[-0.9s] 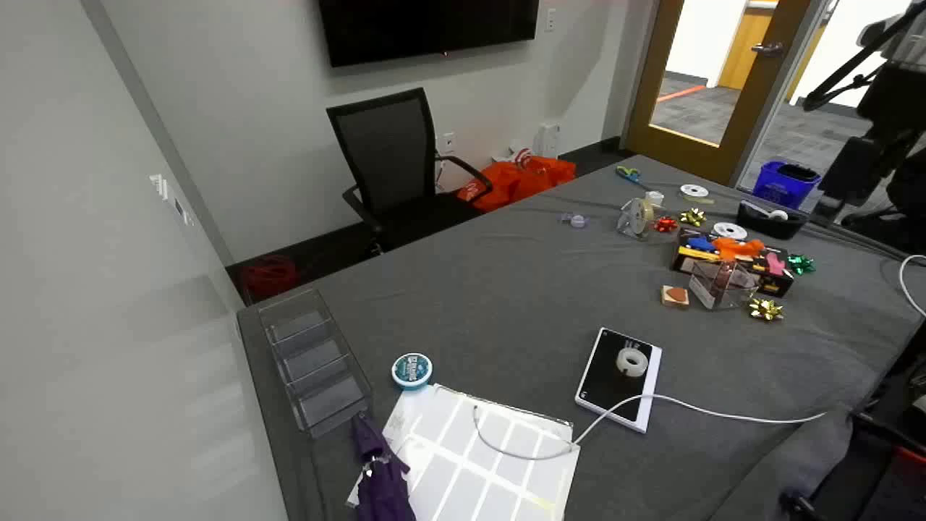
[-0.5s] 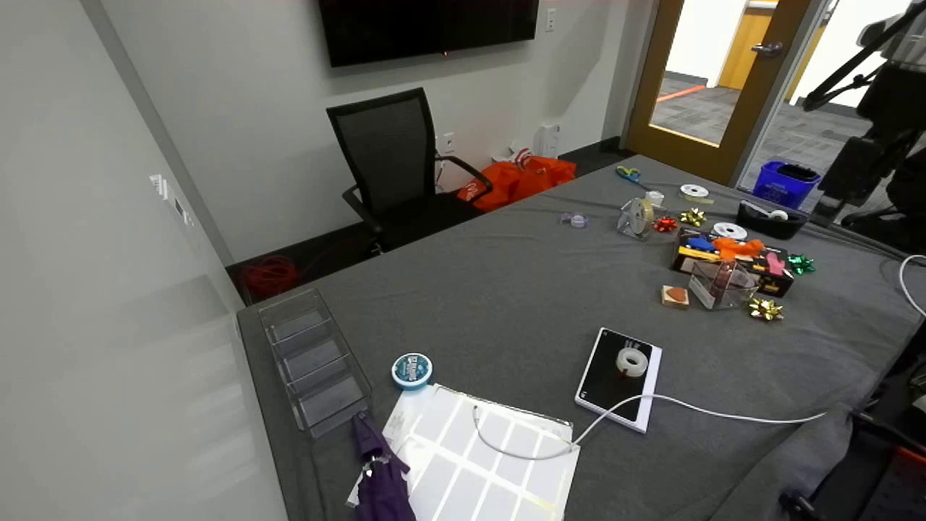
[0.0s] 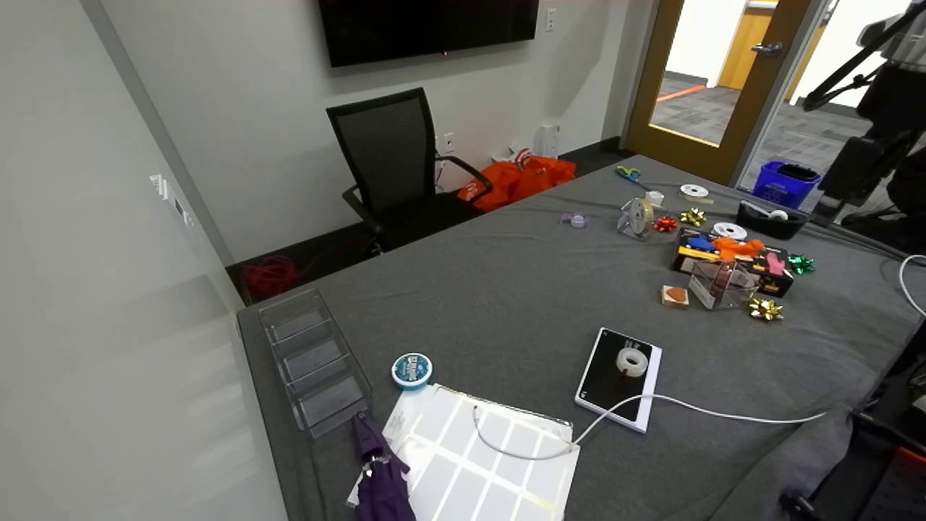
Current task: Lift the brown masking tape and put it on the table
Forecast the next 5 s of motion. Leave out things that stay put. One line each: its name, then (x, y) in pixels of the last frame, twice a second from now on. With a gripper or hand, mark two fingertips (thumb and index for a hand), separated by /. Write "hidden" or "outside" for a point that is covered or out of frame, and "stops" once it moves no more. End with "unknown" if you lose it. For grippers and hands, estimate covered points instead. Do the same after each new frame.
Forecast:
human hand: outside outside outside outside outside (913, 139)/(897, 151) (909, 149)/(892, 160) (901, 169)/(884, 179) (894, 188)/(875, 197) outside outside
gripper: (849, 199)/(820, 218) (849, 199)/(820, 218) (849, 199)/(820, 218) (849, 199)/(820, 218) (849, 199)/(820, 218) (841, 197)/(805, 211) (810, 191)/(760, 189) (789, 198)/(738, 190) (778, 215)/(728, 204) (775, 219)/(725, 208) (774, 223)/(725, 212)

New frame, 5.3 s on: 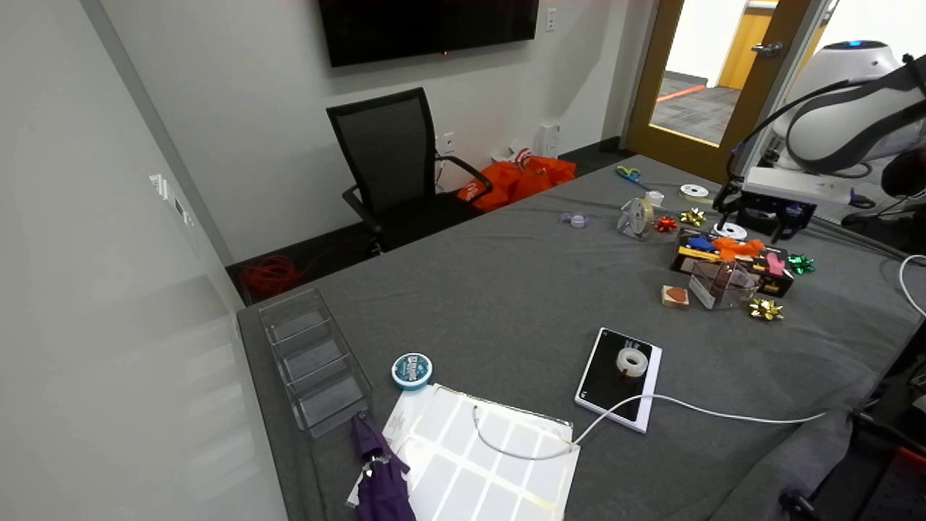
brown tape roll: (721, 284) (721, 284) (721, 284) (721, 284) (721, 284) (721, 284) (719, 277) (703, 250) (684, 219) (643, 221) (610, 226)
human hand: outside outside outside outside outside outside outside outside (890, 85)/(862, 101) (850, 127)/(832, 142) (845, 144)/(827, 157)
gripper: (771, 238)/(722, 227) (758, 256)/(712, 243) (754, 262)/(709, 248) (752, 269)/(709, 256) (742, 275)/(713, 267) (735, 275)/(720, 271) (733, 270)/(719, 266) (734, 252)/(719, 248) (699, 216)/(685, 211) (655, 219)/(645, 212) (626, 226)/(619, 217)

